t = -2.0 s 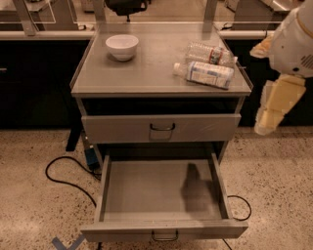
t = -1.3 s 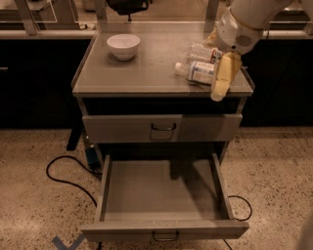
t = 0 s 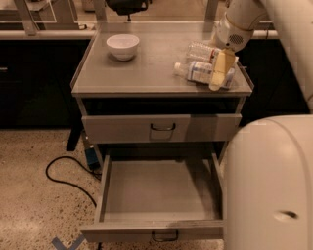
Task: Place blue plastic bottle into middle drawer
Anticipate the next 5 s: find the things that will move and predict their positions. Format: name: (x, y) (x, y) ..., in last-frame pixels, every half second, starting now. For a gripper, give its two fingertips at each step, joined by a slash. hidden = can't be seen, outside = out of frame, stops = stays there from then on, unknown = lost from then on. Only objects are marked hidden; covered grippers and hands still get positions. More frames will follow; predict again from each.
blue-labeled plastic bottle: (205, 74) (205, 74) (205, 74) (205, 74) (205, 74) (205, 78) (205, 78) (209, 77) (220, 75) (231, 76) (235, 85)
robot gripper: (214, 88)/(207, 45) (210, 90)/(205, 47) (205, 92)/(201, 51) (200, 94)/(197, 55) (195, 96)/(193, 58) (194, 93)/(194, 68) (194, 92)/(194, 69) (197, 91)/(198, 69) (206, 89)/(207, 66) (214, 91)/(215, 67) (216, 101)/(216, 75)

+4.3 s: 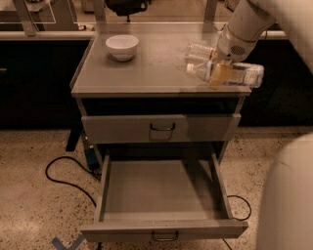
blue-labeled plastic bottle: (227, 74) (235, 82) (235, 91) (234, 109) (233, 127) (229, 134) (225, 145) (218, 163) (204, 189) (201, 189) (196, 184)
robot gripper: (213, 87)/(213, 64) (216, 98)/(217, 72) (216, 107)/(216, 80) (216, 125)/(215, 98) (215, 143)/(214, 116) (211, 149)/(211, 123) (208, 159)/(208, 134) (202, 177)/(203, 153) (191, 202)/(193, 182) (188, 201)/(190, 181) (183, 195)/(187, 178)

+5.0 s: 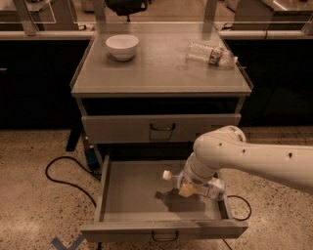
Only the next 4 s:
blue-labeled plastic bottle: (196, 184) (193, 180) (192, 180) (185, 190) (180, 200) (178, 205) (178, 205) (179, 207) (181, 213)
robot gripper: (183, 195)/(187, 178) (180, 189)/(185, 173) (180, 189)/(185, 173) (174, 199)/(179, 185) (170, 207)/(175, 194) (168, 211)/(173, 199) (168, 211)/(173, 199) (167, 214)/(173, 197) (165, 219)/(174, 192)

